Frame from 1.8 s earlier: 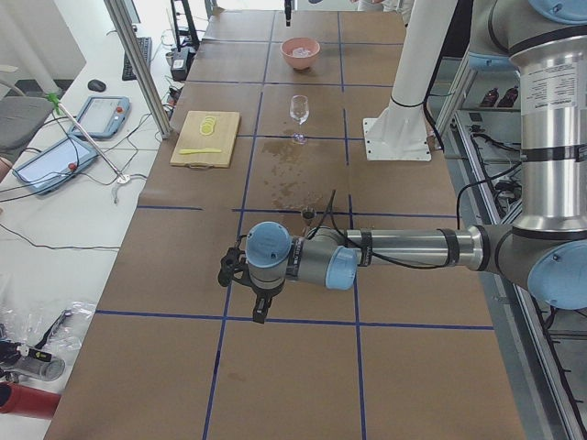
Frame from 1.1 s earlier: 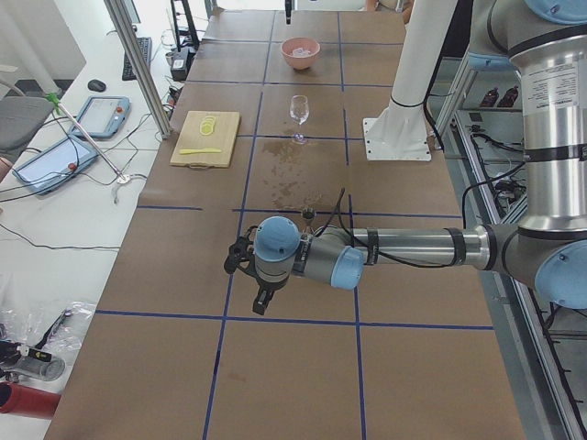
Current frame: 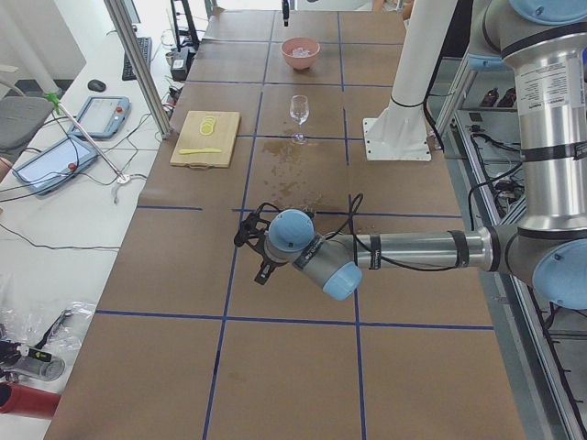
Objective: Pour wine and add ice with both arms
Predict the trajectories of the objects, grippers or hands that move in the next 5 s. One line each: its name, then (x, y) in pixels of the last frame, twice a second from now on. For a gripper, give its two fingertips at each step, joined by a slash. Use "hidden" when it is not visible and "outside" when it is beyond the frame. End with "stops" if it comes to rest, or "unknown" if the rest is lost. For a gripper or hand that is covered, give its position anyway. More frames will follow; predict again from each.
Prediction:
robot's left gripper: (263, 274)/(279, 247) (266, 229)/(280, 205) (264, 202)/(276, 181) (278, 213)/(283, 191) (291, 218)/(294, 196) (300, 219)/(303, 197) (303, 224)/(307, 203) (304, 227)/(307, 207) (302, 231)/(305, 211) (300, 233)/(303, 215) (300, 234)/(302, 217)

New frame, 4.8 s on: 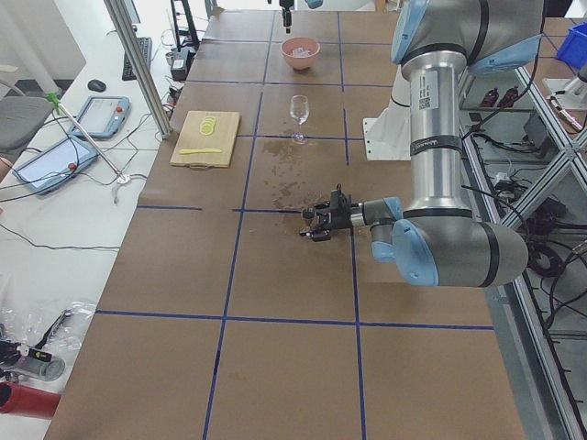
steel jigger: (308, 223) (308, 223) (308, 223) (308, 223) (308, 222) (308, 218) (308, 199) (308, 180) (308, 162) (306, 144) (305, 127)
robot's left gripper: (300, 234)/(302, 215) (299, 235)/(301, 219) (302, 232)/(303, 221) (303, 230)/(304, 222) (303, 228)/(304, 220) (302, 226)/(303, 221) (301, 222)/(302, 217) (301, 201)/(302, 196) (301, 166)/(303, 162) (300, 142)/(302, 138) (297, 124)/(299, 121)

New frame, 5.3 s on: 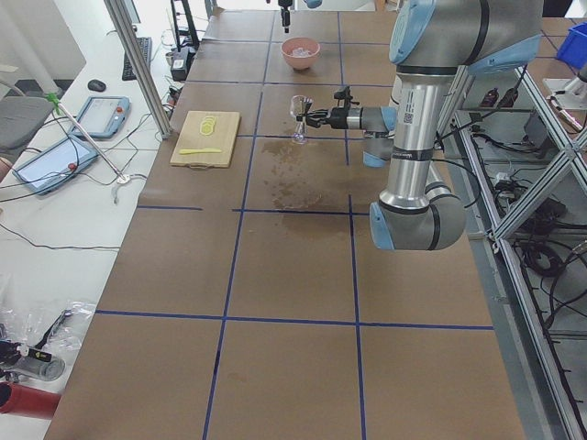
steel jigger: (304, 115) (301, 111) (298, 108) (295, 105) (293, 104) (291, 103) (291, 101) (291, 100) (290, 116) (288, 140) (286, 164)
robot's left gripper: (297, 119)/(298, 117) (295, 111)/(297, 111) (291, 108)/(292, 108) (289, 107)/(291, 108) (287, 105)/(289, 107) (285, 103)/(287, 107) (283, 101)/(285, 106) (283, 100)/(284, 105) (283, 96)/(283, 100) (278, 113)/(279, 117) (279, 163)/(280, 165)

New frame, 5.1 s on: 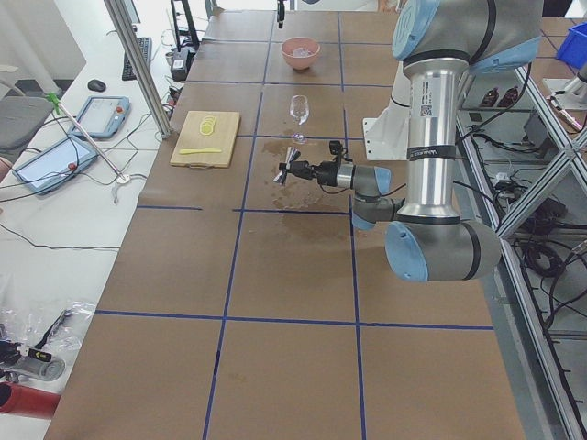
steel jigger: (286, 167) (287, 192) (290, 212) (295, 225) (306, 223) (311, 225) (312, 227) (314, 228) (316, 228) stops
robot's left gripper: (279, 168)/(280, 169) (280, 199)/(281, 199) (282, 208)/(284, 207) (287, 226)/(289, 225) (299, 225)/(301, 221) (304, 228)/(306, 224) (306, 231)/(307, 226) (307, 231)/(309, 227) (310, 231)/(312, 227) stops

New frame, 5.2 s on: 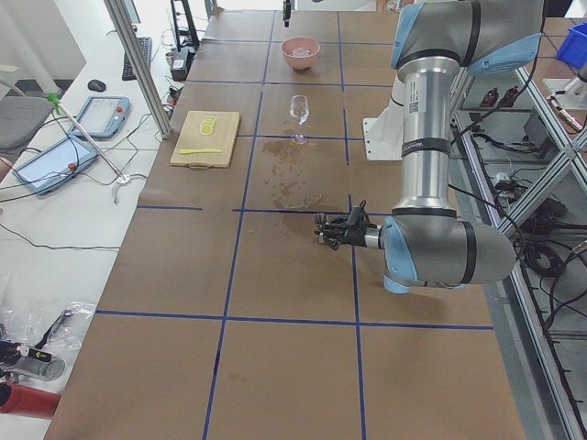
robot's left gripper: (315, 231)/(317, 227) (315, 233)/(318, 227) (316, 240)/(325, 221) (320, 243)/(332, 225) (328, 248)/(342, 231) (329, 261)/(346, 244) (300, 261)/(315, 245) (250, 253)/(267, 239) (216, 245)/(234, 227) (243, 234)/(250, 207) (251, 243)/(260, 217)
robot's right gripper: (287, 31)/(285, 25) (287, 31)/(286, 25) (287, 30)/(286, 24) (287, 30)/(286, 24) (289, 30)/(287, 24) (289, 30)/(288, 24) (290, 30)/(289, 24) (290, 30)/(288, 24) (290, 31)/(289, 24) (296, 38)/(294, 32) (300, 47)/(299, 40)

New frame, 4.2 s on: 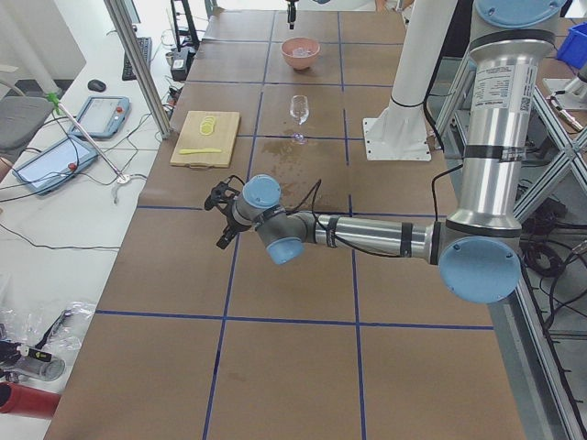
clear ice cube: (300, 54) (300, 54) (300, 54) (300, 54) (300, 54) (301, 53) (298, 53) (289, 53) (280, 54) (286, 69) (295, 87)
robot's left gripper: (223, 243)/(238, 221) (251, 230)/(256, 203) (247, 253)/(258, 228) (239, 262)/(254, 238) (245, 264)/(259, 240) (246, 263)/(260, 238) (246, 261)/(261, 237) (248, 260)/(262, 235) (248, 271)/(263, 244) (245, 289)/(260, 261) (247, 292)/(261, 263)
robot's right gripper: (292, 33)/(290, 27) (298, 42)/(296, 35) (301, 50)/(300, 42) (302, 55)/(302, 47) (300, 59)/(300, 51) (300, 58)/(300, 55) (301, 54)/(301, 52) (289, 45)/(290, 44) (279, 55)/(280, 54) (283, 78)/(285, 76) (294, 94)/(296, 92)

